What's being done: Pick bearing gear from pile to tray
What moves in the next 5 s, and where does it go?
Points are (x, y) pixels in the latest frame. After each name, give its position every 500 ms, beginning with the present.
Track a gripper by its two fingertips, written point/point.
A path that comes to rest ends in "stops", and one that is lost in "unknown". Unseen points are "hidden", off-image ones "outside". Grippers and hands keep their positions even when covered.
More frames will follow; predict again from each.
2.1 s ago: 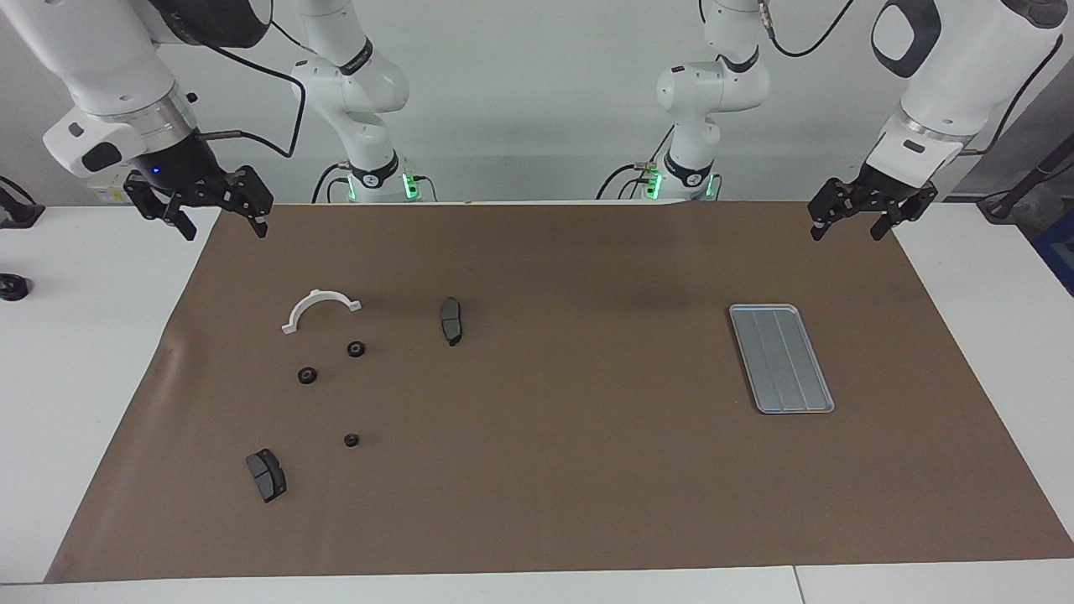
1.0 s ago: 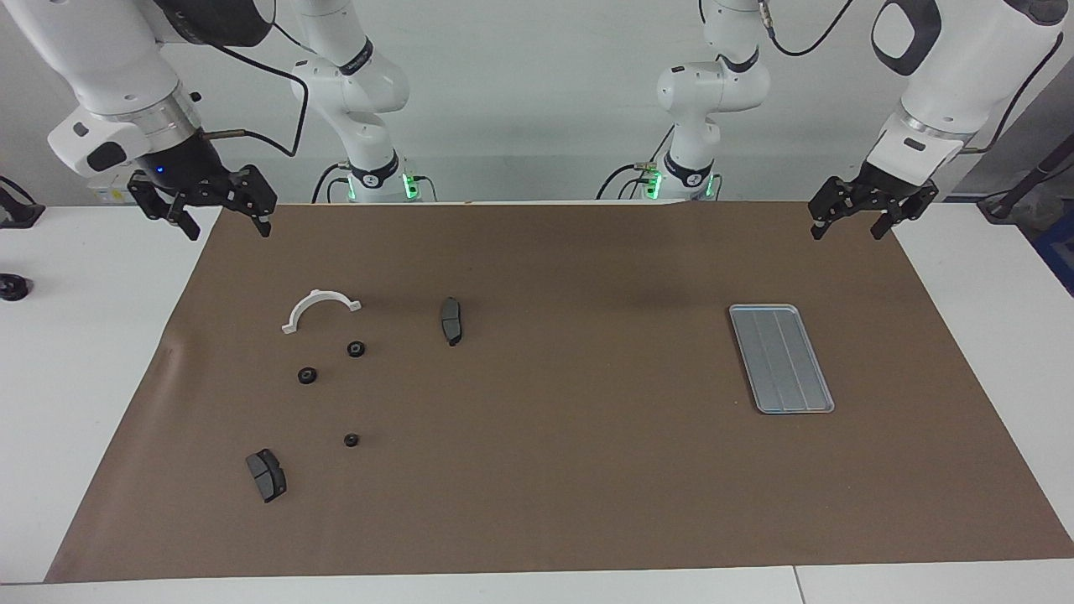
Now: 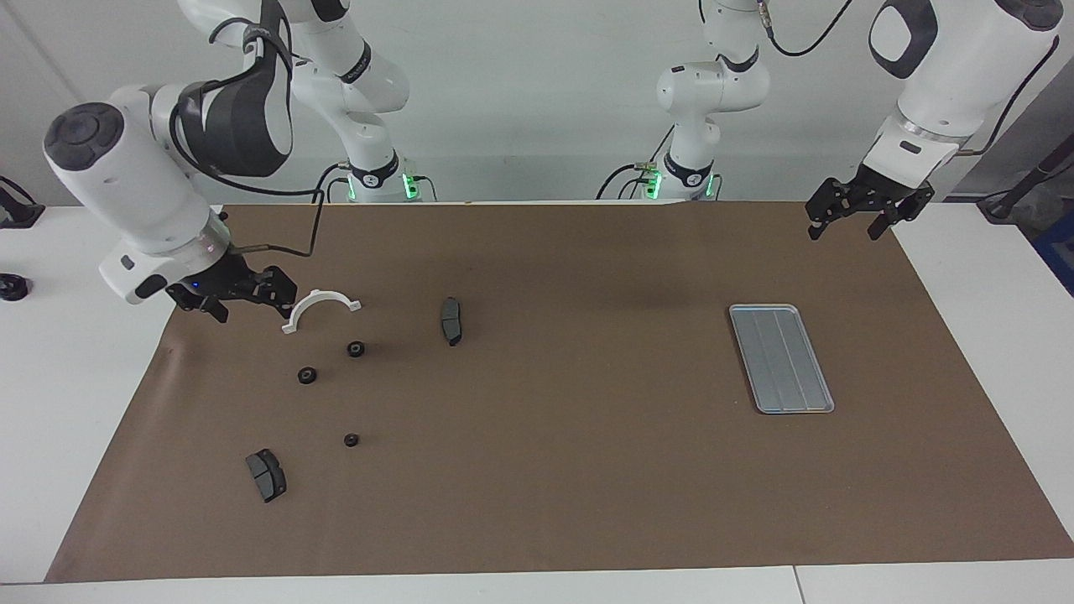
black bearing gear: (307, 376) (307, 376) (307, 376) (307, 376) (307, 376) (307, 376) (308, 376) (303, 374) (306, 372) (364, 368) (458, 347)
robot's right gripper: (227, 317)/(286, 314) (257, 366)/(310, 364) (279, 375)/(324, 374) (288, 385)/(332, 384) (285, 385)/(325, 385) (289, 383)/(324, 382) (298, 382)/(320, 381) (301, 382)/(318, 381) (284, 378)/(304, 377) (360, 377)/(380, 375) (450, 353)/(470, 353)

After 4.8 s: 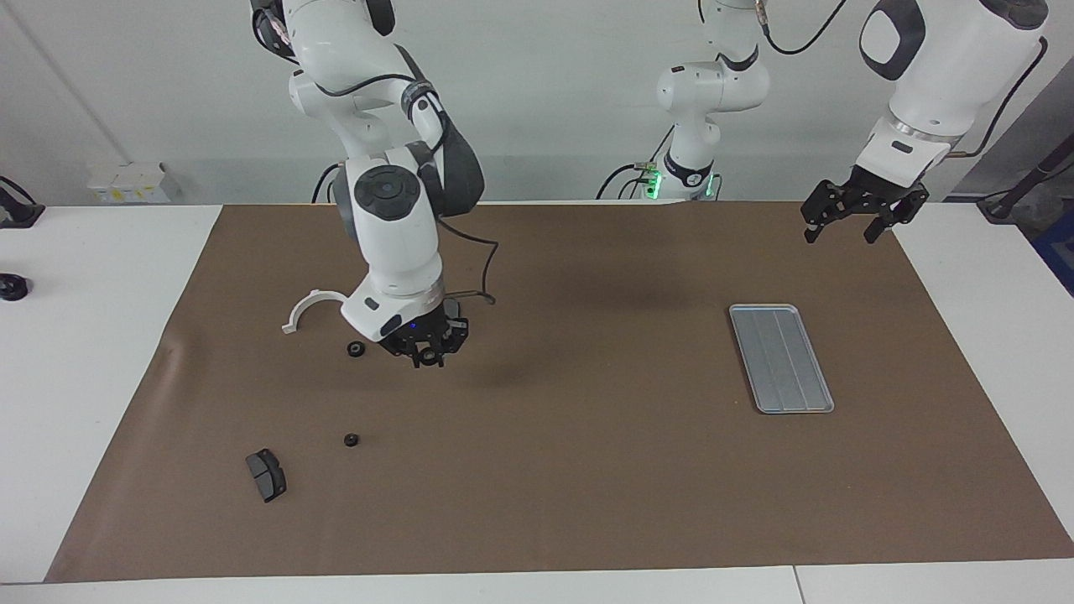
black bearing gear: (430, 357) (508, 329) (557, 316) (581, 326) (591, 331) (582, 338) stops
robot's left gripper: (814, 238)/(869, 237) (815, 239)/(871, 238) (813, 242)/(870, 242) (810, 249)/(866, 248) (811, 251)/(867, 251) (802, 254)/(859, 255) (800, 256)/(857, 257) (789, 264)/(846, 266) (724, 292)/(779, 294) (668, 316)/(720, 316) (615, 328)/(664, 326)
robot's right gripper: (420, 363)/(441, 362) (502, 332)/(522, 330) (553, 324)/(572, 322) (575, 334)/(593, 332) (583, 340)/(600, 338) (574, 345)/(591, 344) (569, 345)/(585, 343) (563, 347)/(592, 344) (540, 365)/(571, 364) (463, 380)/(497, 379) (390, 400)/(424, 400)

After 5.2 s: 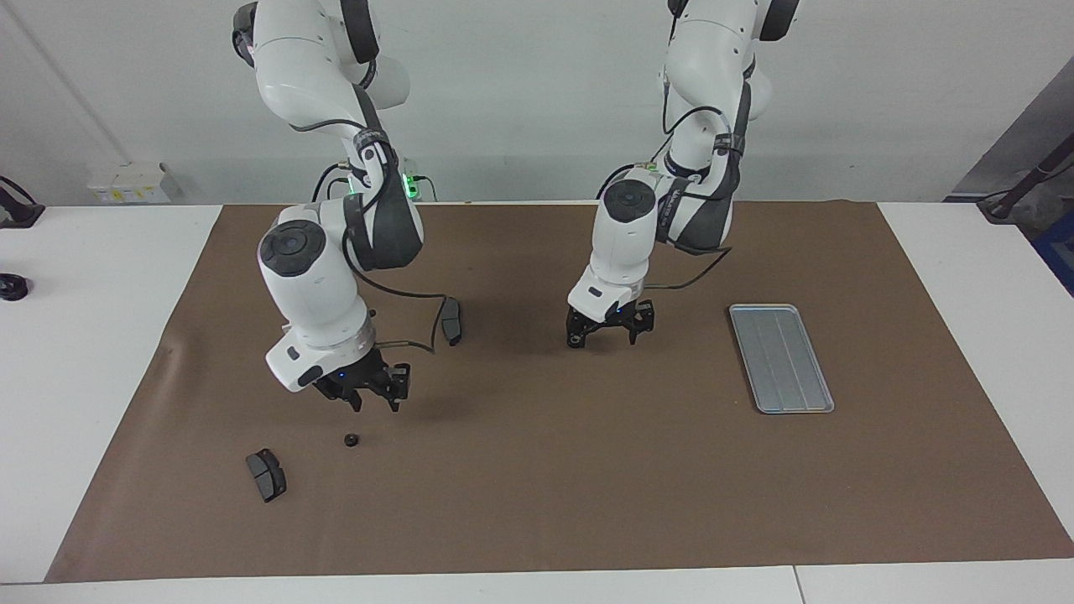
black bearing gear: (574, 341) (574, 341) (574, 341) (600, 334) (672, 336) (738, 343) (779, 345) (781, 335) stops
small black bearing gear: (351, 440) (351, 440) (351, 440) (351, 440) (351, 440) (351, 440) (350, 440) (354, 440) (388, 428) (462, 399) (540, 365)
robot's left gripper: (583, 345)/(629, 342) (555, 350)/(596, 347) (555, 346)/(589, 342) (580, 336)/(596, 333) (672, 338)/(689, 334) (735, 347)/(752, 343) (777, 349)/(792, 345) (778, 337)/(793, 333) (773, 333)/(788, 328) (761, 333)/(799, 324) (768, 339)/(813, 333)
robot's right gripper: (358, 407)/(393, 407) (338, 419)/(371, 416) (325, 430)/(357, 425) (329, 439)/(360, 434) (333, 442)/(362, 437) (336, 446)/(362, 442) (341, 446)/(357, 443) (342, 446)/(355, 444) (377, 434)/(390, 431) (455, 405)/(469, 403) (532, 371)/(546, 368)

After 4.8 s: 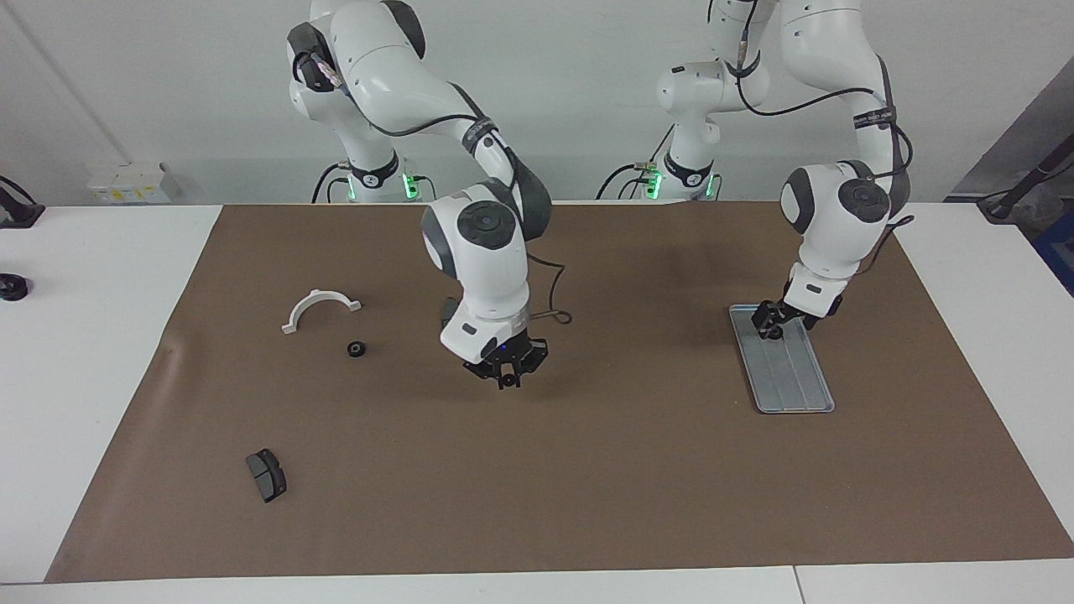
small black bearing gear: (508, 381) (573, 349) (585, 349) (580, 356) (572, 361) stops
robot's left gripper: (765, 335)/(807, 326) (769, 338)/(819, 333) (792, 289)/(850, 284) (797, 243)/(855, 242) (811, 240)/(872, 241) (808, 241)/(868, 242) (795, 247)/(855, 249) (690, 296)/(745, 302) (621, 320)/(672, 327) (574, 350)/(621, 355) (552, 357)/(595, 363)
robot's right gripper: (501, 386)/(515, 384) (568, 354)/(581, 352) (585, 350)/(597, 348) (573, 364)/(585, 362) (567, 366)/(578, 364) (559, 367)/(586, 362) (510, 397)/(537, 393) (396, 384)/(427, 379) (331, 382)/(368, 377) (344, 381)/(378, 376) (349, 369)/(382, 364)

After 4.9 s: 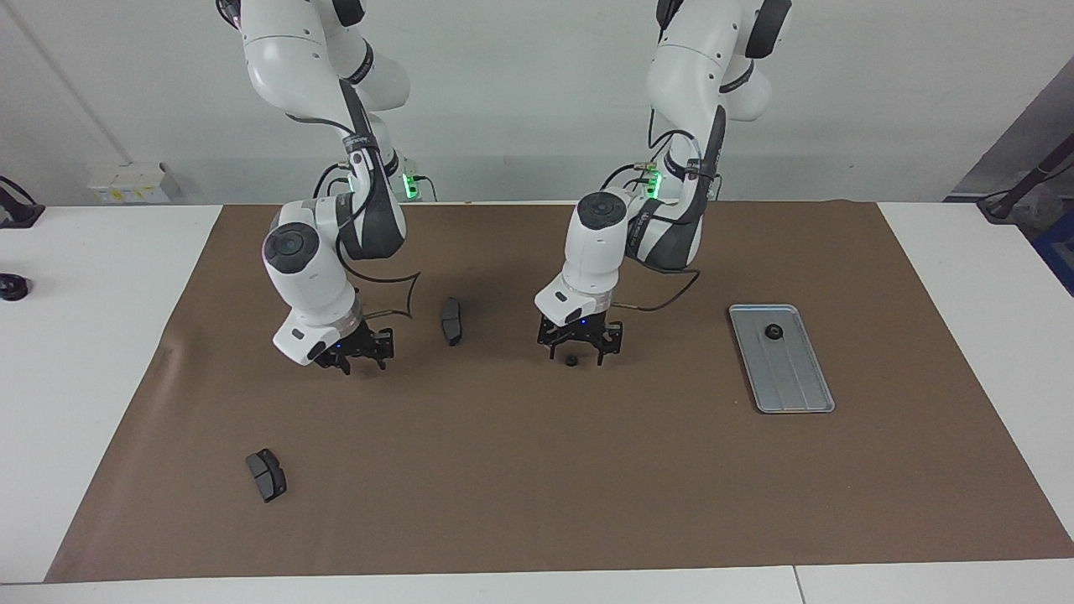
small black bearing gear: (571, 361) (571, 361) (575, 361) (598, 360) (642, 363) (732, 376) (789, 380) (802, 379) stops
black bearing gear: (356, 349) (356, 349) (356, 349) (356, 349) (356, 349) (356, 349) (363, 349) (427, 339) (518, 329) (576, 337) (584, 358)
robot's left gripper: (553, 357)/(598, 362) (554, 358)/(588, 363) (552, 355)/(579, 359) (568, 357)/(578, 358) (634, 356)/(644, 356) (739, 376)/(749, 374) (787, 377)/(796, 375) (796, 374)/(809, 370) (782, 374)/(817, 365) (786, 344)/(837, 338) (813, 282)/(873, 280)
robot's right gripper: (349, 371)/(382, 367) (347, 361)/(379, 357) (344, 357)/(375, 354) (340, 353)/(368, 350) (342, 354)/(368, 352) (347, 353)/(364, 352) (349, 355)/(366, 354) (416, 348)/(434, 346) (514, 328)/(533, 325) (580, 346)/(597, 342) (578, 364)/(594, 361)

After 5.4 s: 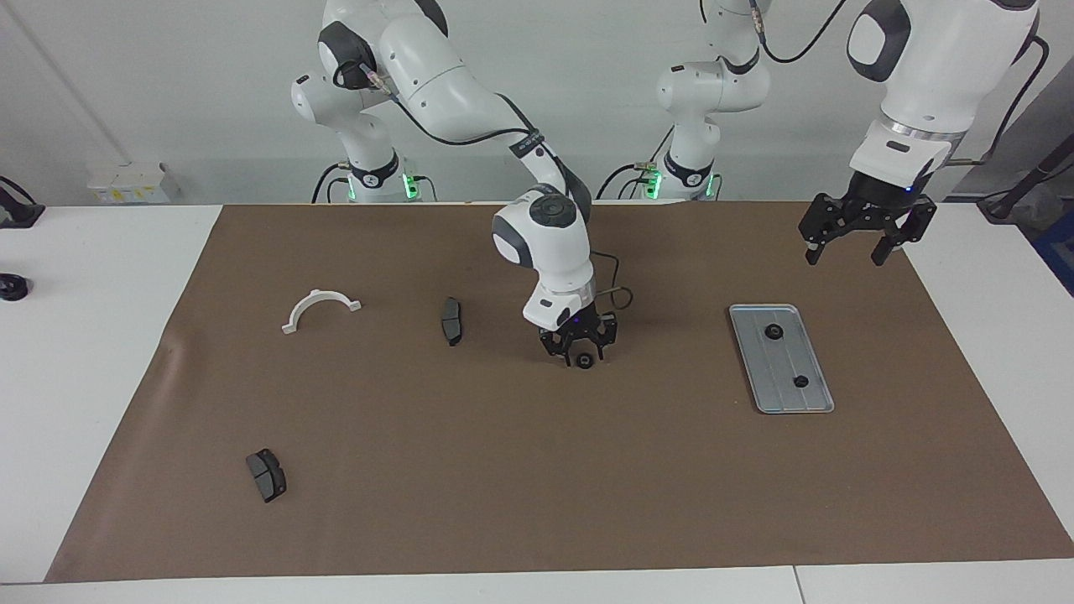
black bearing gear: (584, 361) (584, 361) (584, 361) (584, 361) (584, 361) (584, 361) (584, 361) (607, 360) (682, 367) (753, 371) (779, 369)
robot's left gripper: (816, 260)/(877, 260) (800, 255)/(859, 255) (740, 272)/(797, 273) (636, 318)/(689, 318) (584, 363)/(632, 361) (565, 362)/(606, 361) (573, 361)/(595, 361) (587, 359)/(603, 358) (681, 371)/(697, 366) (772, 374)/(787, 370) (766, 370)/(784, 366)
robot's right gripper: (570, 364)/(599, 358) (501, 369)/(535, 365) (341, 318)/(382, 315) (259, 230)/(303, 229) (254, 227)/(312, 228) (248, 231)/(307, 233) (236, 231)/(297, 235) (237, 231)/(298, 235) (239, 231)/(300, 235) stops

